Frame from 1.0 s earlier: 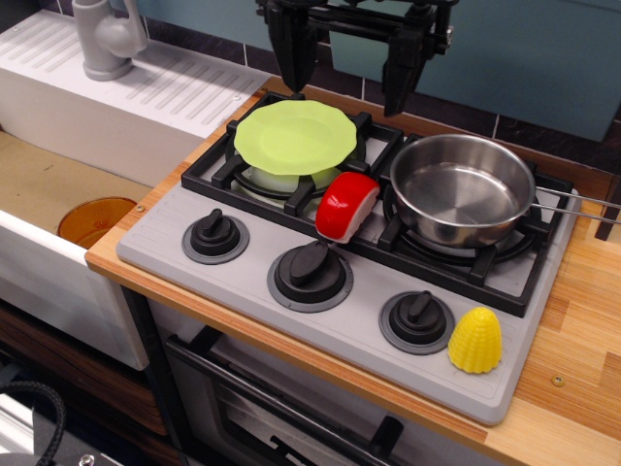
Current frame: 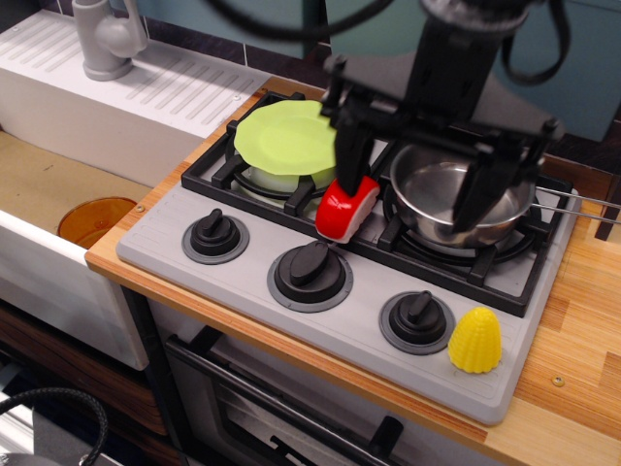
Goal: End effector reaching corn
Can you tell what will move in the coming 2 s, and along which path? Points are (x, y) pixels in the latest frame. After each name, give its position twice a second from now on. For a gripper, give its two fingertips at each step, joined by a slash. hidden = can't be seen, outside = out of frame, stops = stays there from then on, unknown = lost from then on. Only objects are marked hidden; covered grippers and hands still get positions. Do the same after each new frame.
black robot gripper: (349, 194)/(459, 230) (362, 225)/(469, 255) (399, 252)/(501, 282) (428, 289)/(529, 309) (437, 335)/(537, 355)

